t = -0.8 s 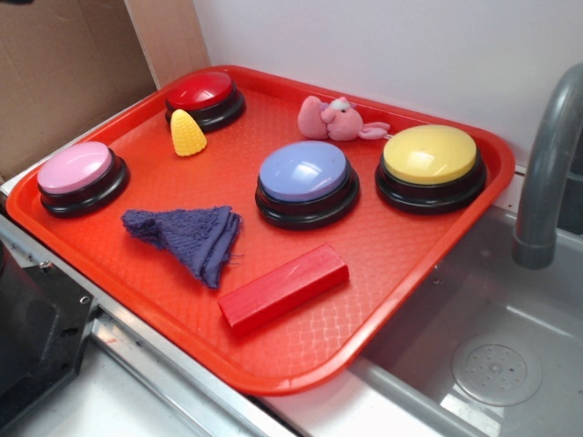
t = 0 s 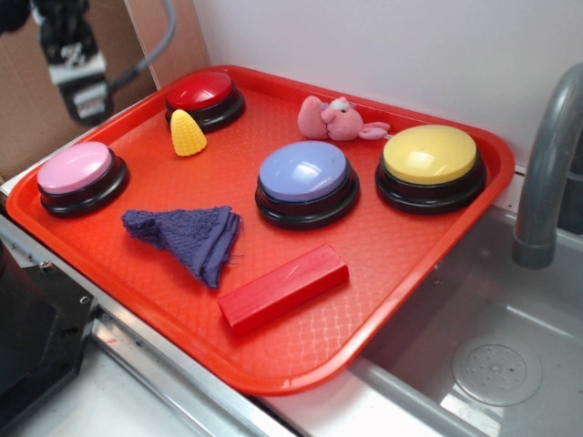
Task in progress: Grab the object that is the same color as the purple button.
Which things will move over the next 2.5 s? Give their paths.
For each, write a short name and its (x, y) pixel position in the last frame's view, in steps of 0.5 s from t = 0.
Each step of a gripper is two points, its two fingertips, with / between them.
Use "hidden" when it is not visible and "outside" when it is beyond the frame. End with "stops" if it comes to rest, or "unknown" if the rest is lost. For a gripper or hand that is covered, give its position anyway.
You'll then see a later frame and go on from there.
purple cloth: (188, 239) (188, 239) (188, 239) (191, 239) (198, 236) (204, 234)
robot's right gripper: (83, 65)/(104, 110) (144, 151)/(127, 210) (160, 183)/(142, 239) (180, 221)/(154, 267) (194, 231)/(169, 271) (198, 234)/(186, 265)

